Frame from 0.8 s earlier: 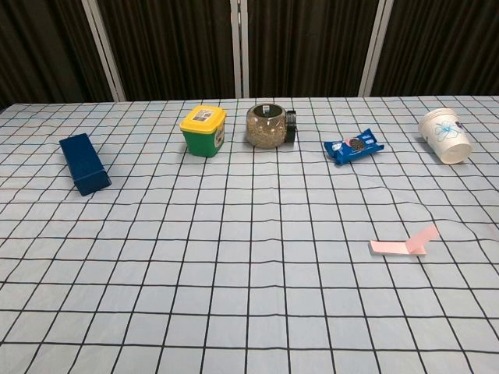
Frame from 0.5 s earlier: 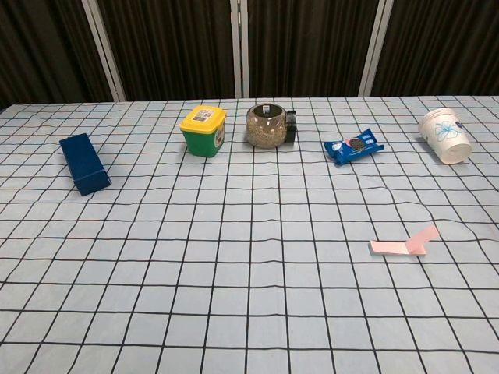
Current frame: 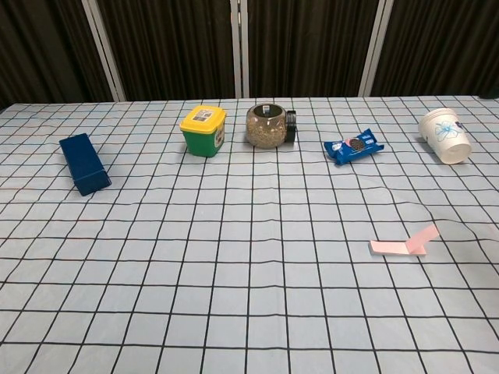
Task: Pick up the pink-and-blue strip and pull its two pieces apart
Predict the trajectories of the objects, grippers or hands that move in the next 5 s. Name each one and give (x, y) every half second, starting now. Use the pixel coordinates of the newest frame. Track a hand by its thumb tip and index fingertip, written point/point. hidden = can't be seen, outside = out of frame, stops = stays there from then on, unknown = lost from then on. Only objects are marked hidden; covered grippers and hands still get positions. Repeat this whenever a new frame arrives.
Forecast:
pink paper strip: (407, 243) (407, 243) (407, 243) (407, 243) (407, 244) (404, 239) (366, 199) (311, 146) (273, 118) (260, 118) (257, 116)
light blue strip with pink top: (398, 249) (398, 249) (398, 249) (398, 249) (398, 249) (399, 247) (364, 208) (308, 160) (269, 137) (255, 138) (253, 136)
left robot hand: outside outside outside outside outside outside outside outside (128, 161)/(148, 117) (198, 161)/(203, 130) (235, 161)/(235, 137)
right robot hand: outside (448, 214)/(427, 203) (433, 233)/(416, 224) (433, 238)/(416, 231) (429, 237)/(420, 234) (422, 227)/(418, 225) (381, 175)/(378, 174) (324, 119)/(321, 117) (285, 94)/(281, 91) (271, 93)/(268, 90) (266, 90)/(263, 87)

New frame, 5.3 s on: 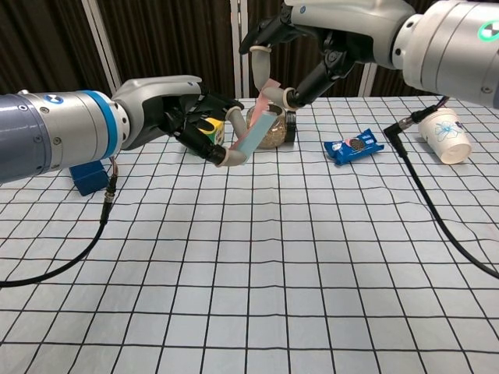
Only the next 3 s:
pink paper strip: (257, 115) (257, 115) (282, 88) (369, 100) (366, 176) (351, 210) (351, 210)
light blue strip with pink top: (254, 136) (250, 135) (232, 141) (165, 154) (147, 190) (166, 217) (166, 217)
left robot hand: (245, 157)/(243, 137) (242, 153)/(235, 140) (225, 158)/(218, 146) (159, 164)/(154, 154) (120, 180)/(126, 140) (103, 176)/(116, 98) outside
right robot hand: (264, 91)/(262, 89) (264, 93)/(261, 90) (292, 74)/(288, 72) (375, 88)/(372, 87) (398, 157)/(378, 120) (423, 182)/(379, 91) outside

